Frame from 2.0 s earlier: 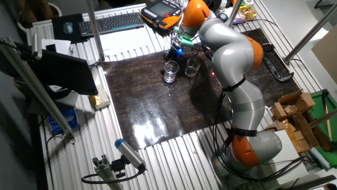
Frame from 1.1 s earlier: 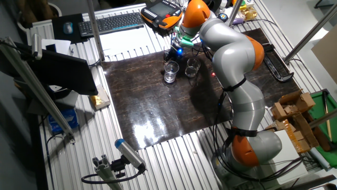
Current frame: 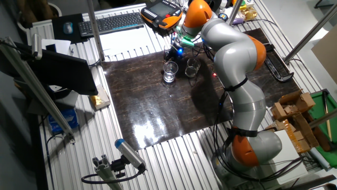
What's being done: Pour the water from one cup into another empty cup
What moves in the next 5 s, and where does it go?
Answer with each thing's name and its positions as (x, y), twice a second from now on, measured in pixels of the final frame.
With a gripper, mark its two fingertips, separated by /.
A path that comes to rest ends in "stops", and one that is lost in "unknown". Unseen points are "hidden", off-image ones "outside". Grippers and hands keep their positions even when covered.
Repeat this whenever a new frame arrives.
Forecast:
clear plastic cup: (170, 71) (170, 71) (170, 71) (170, 70) (171, 67) (173, 62) (175, 57) (180, 55) (184, 54) stops
gripper: (164, 64)/(166, 65) (164, 64)/(166, 65) (164, 64)/(166, 64) (164, 63)/(166, 64) (165, 59)/(167, 60) (167, 54)/(169, 55) (168, 49)/(171, 50) (174, 49)/(176, 49) (177, 46)/(179, 47) stops

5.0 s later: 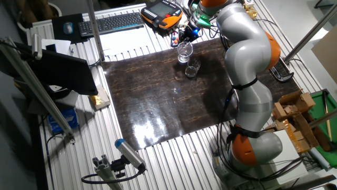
clear plastic cup: (184, 52) (185, 51) (186, 51) (186, 52) (187, 50) (192, 47) (199, 45) (200, 45) stops
gripper: (178, 44)/(181, 45) (181, 43)/(183, 44) (181, 44)/(183, 44) (181, 44)/(183, 44) (181, 43)/(183, 44) (188, 37)/(190, 38) (194, 37)/(197, 37) (196, 36)/(199, 37) (197, 36)/(200, 37) (198, 37)/(201, 37) (200, 37)/(203, 38)

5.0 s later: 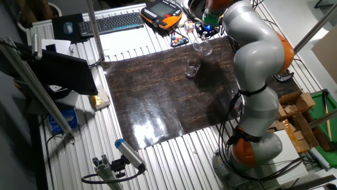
clear plastic cup: (202, 46) (203, 47) (203, 49) (202, 50) (203, 51) (203, 51) (204, 51) stops
gripper: (200, 37)/(203, 38) (201, 38)/(203, 39) (201, 40)/(203, 40) (200, 41)/(203, 41) (200, 42)/(202, 42) (200, 42)/(203, 43) (200, 43)/(203, 43) stops

